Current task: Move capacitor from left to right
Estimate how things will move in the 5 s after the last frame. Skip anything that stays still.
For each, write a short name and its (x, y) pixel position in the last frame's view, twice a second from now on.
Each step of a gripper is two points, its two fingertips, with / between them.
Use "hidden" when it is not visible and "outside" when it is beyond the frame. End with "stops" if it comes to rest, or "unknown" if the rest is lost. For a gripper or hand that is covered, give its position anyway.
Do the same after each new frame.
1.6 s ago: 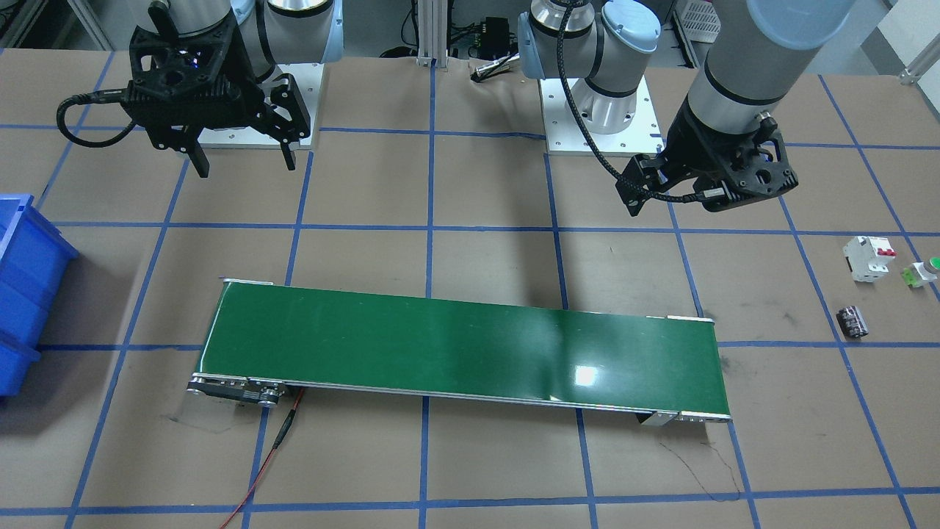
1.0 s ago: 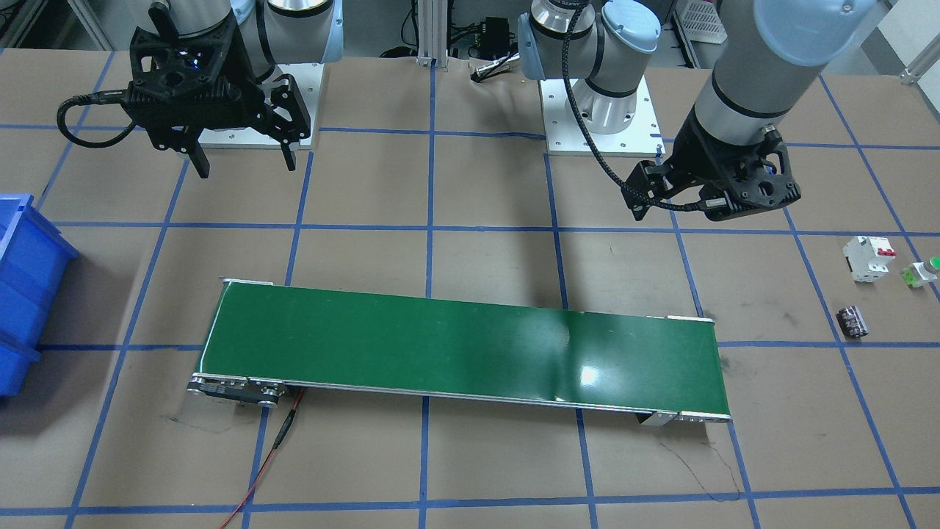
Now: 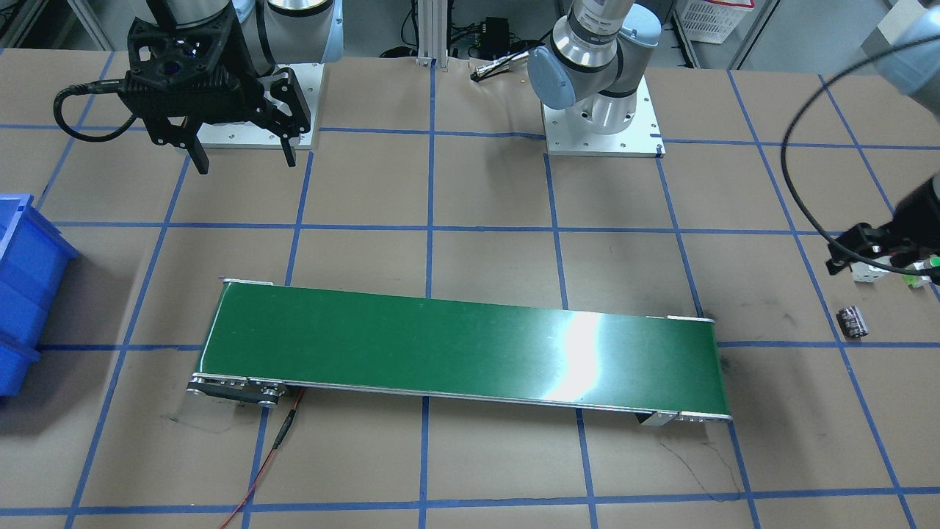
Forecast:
small black capacitor: (852, 320) (852, 320) (852, 320) (852, 320) (852, 320) (852, 320) (852, 320) (852, 320) (860, 313) (868, 304) (821, 312)
robot's left gripper: (908, 227)/(850, 235) outside/(889, 264) (926, 279)/(875, 280) (912, 290)/(863, 291) (905, 292)/(861, 292) (898, 294)/(858, 294) (893, 295)/(856, 296) (885, 296)/(860, 297) (885, 291)/(867, 292) (911, 280)/(891, 283) (860, 281)/(838, 284)

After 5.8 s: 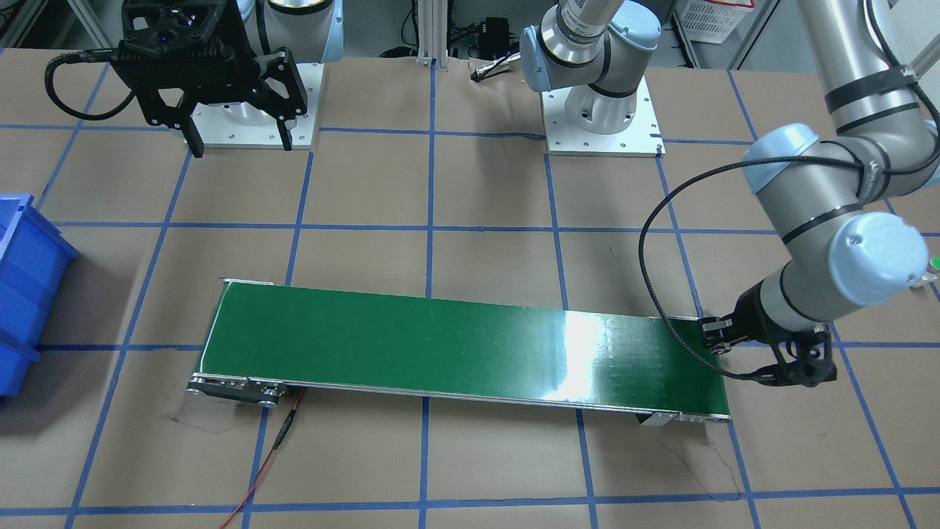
small black capacitor: (715, 336) (692, 350) (671, 352) (650, 351) (625, 350) (599, 348) (573, 346) (547, 344) (520, 342) (492, 340) (464, 337)
robot's left gripper: (752, 315)/(732, 318) (730, 332)/(711, 334) (720, 338)/(698, 339) (719, 305)/(661, 310) (686, 234)/(619, 240) (682, 166)/(610, 172) (669, 150)/(598, 152) (668, 145)/(597, 146) (669, 144)/(597, 146) (662, 145)/(590, 145) (659, 145)/(588, 144)
robot's right gripper: (286, 148)/(205, 155) (287, 154)/(207, 161) (284, 218)/(207, 224) (282, 287)/(217, 291) (295, 301)/(238, 306) (301, 306)/(245, 312) (302, 307)/(246, 314) (301, 308)/(246, 315) (300, 309)/(245, 315) (301, 309)/(247, 316) (304, 315)/(251, 322)

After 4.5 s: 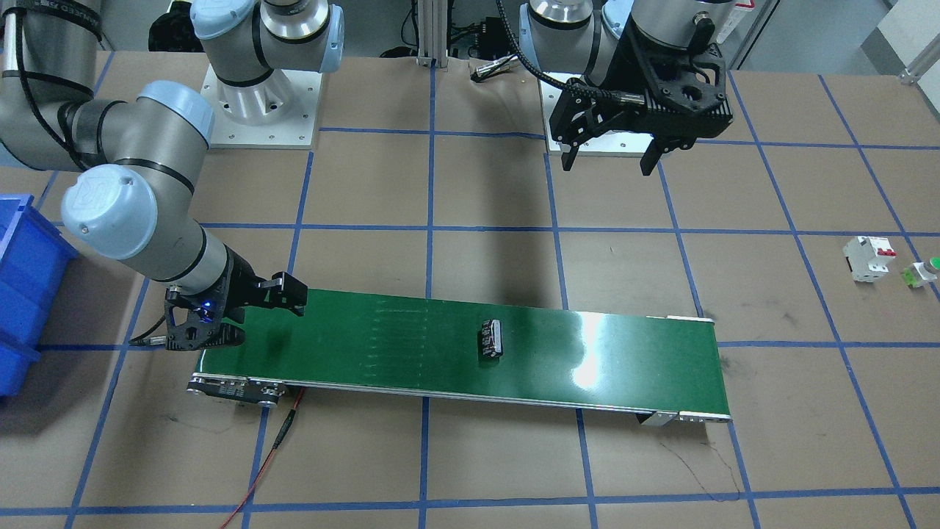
small black capacitor: (491, 339) (462, 337) (434, 334) (407, 332) (379, 330) (351, 328) (323, 326) (300, 324) (194, 331) (36, 303) hidden
robot's right gripper: (301, 309)/(247, 316) (305, 316)/(251, 322) (305, 315)/(252, 322) (312, 314)/(258, 318) (337, 309)/(283, 311) (351, 309)/(299, 310) (344, 312)/(296, 312) (309, 317)/(288, 318) (222, 325)/(199, 325) (58, 293)/(30, 297) outside

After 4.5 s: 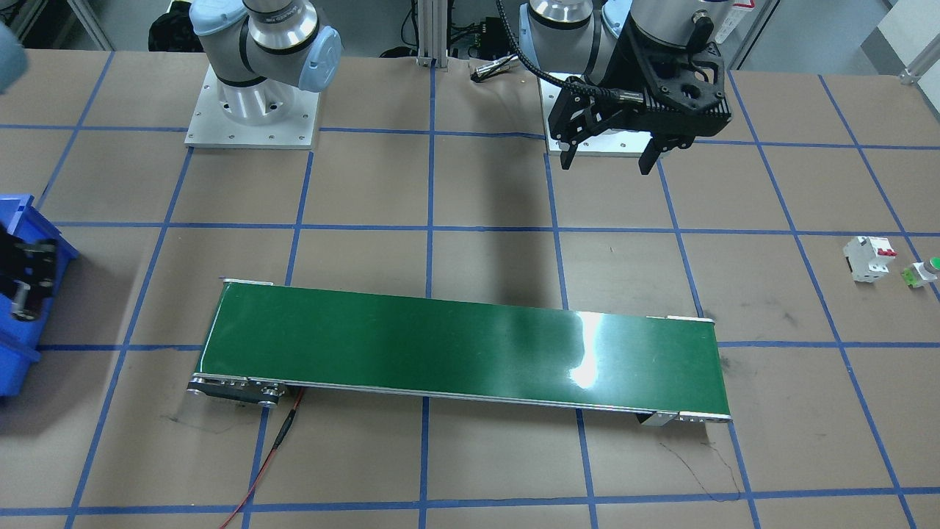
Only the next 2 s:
robot's right gripper: (48, 291)/(20, 295) outside outside outside (43, 226)/outside

